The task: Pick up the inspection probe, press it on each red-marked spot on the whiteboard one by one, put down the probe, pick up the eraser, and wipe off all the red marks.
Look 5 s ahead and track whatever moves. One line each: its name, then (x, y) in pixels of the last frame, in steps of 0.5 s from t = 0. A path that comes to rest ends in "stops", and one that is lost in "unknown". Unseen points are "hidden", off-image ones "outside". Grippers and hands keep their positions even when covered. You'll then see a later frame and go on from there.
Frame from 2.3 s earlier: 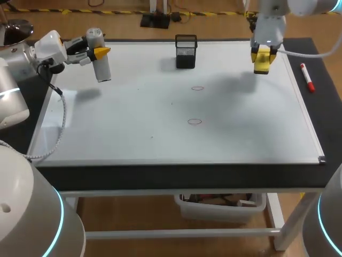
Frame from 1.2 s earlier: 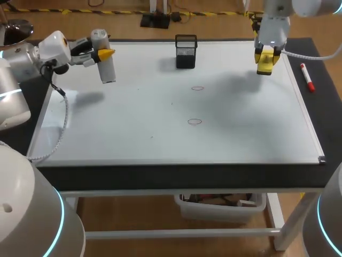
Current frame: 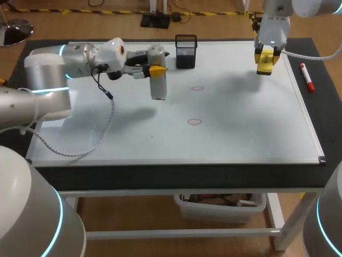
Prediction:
grey inspection probe: (158, 72) (171, 76) (184, 77) (192, 74) (196, 69) (200, 65) (200, 65) (199, 64) (189, 58) (167, 52) (134, 47)
robot's left gripper: (163, 60) (177, 66) (192, 66) (203, 62) (207, 55) (208, 54) (207, 54) (207, 54) (202, 49) (174, 38) (138, 36)

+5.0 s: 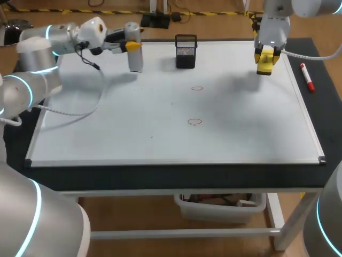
grey inspection probe: (134, 47) (120, 52) (111, 56) (111, 56) (111, 56) (111, 57) (111, 57) stops
yellow whiteboard eraser: (266, 62) (263, 64) (250, 70) (226, 77) (208, 81) (198, 83) (203, 84) (207, 86) (213, 83) (224, 77) (248, 75)
robot's left gripper: (138, 36) (119, 43) (116, 45) stops
robot's right gripper: (266, 61) (266, 61) (251, 69) (221, 79) (201, 80) (194, 82) (196, 84) (205, 85) (213, 84) (225, 75) (251, 74)

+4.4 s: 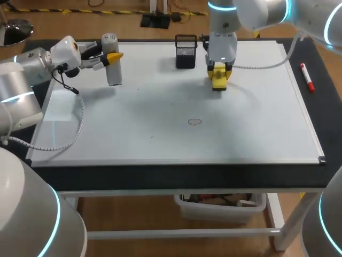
grey inspection probe: (112, 59) (112, 59) (112, 59) (115, 61) (133, 74) (162, 86) (181, 94) (191, 99) (195, 100) stops
yellow whiteboard eraser: (219, 78) (244, 76) (256, 76) stops
robot's left gripper: (116, 46) (116, 46) (116, 46) (116, 46) (137, 64) (167, 75) (188, 83) (197, 88) (203, 90) stops
robot's right gripper: (220, 76) (246, 73) (257, 76) stops

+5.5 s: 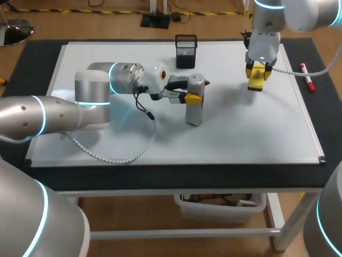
grey inspection probe: (195, 100) (188, 90) (163, 78) (148, 75) (134, 73) (122, 71) stops
yellow whiteboard eraser: (257, 77) (257, 77) (257, 77) (257, 77) (257, 77) (253, 80) (230, 93) (207, 107) (191, 115) (188, 116) (189, 118)
robot's left gripper: (202, 89) (195, 80) (169, 67) (147, 62) (133, 56) (126, 58) stops
robot's right gripper: (258, 77) (258, 77) (258, 77) (258, 77) (258, 77) (258, 77) (235, 90) (208, 108) (190, 115) stops

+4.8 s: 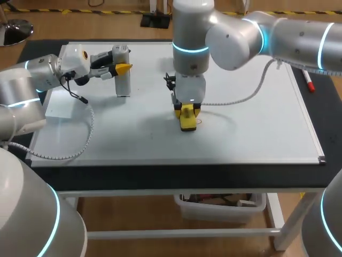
yellow whiteboard eraser: (188, 117) (194, 119) (204, 118) (214, 112) (226, 99) (228, 95) (230, 84) (226, 69) (222, 61) (221, 60) (219, 59)
robot's right gripper: (187, 115) (192, 117) (206, 117) (214, 111) (227, 98) (227, 97) (229, 81) (227, 67) (222, 60) (221, 59) (219, 58)

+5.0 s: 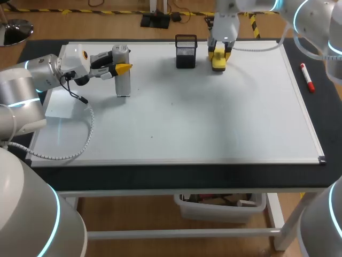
grey inspection probe: (122, 71) (122, 71) (122, 71) (122, 71) (122, 71) (122, 71) (139, 53) (163, 32) (182, 21) (187, 21) (189, 22)
robot's left gripper: (126, 57) (126, 57) (126, 57) (126, 57) (126, 57) (126, 57) (145, 40) (170, 17) (189, 6) (196, 5) (195, 9)
robot's right gripper: (219, 58) (220, 57) (228, 49) (237, 36) (244, 26) (247, 23) stops

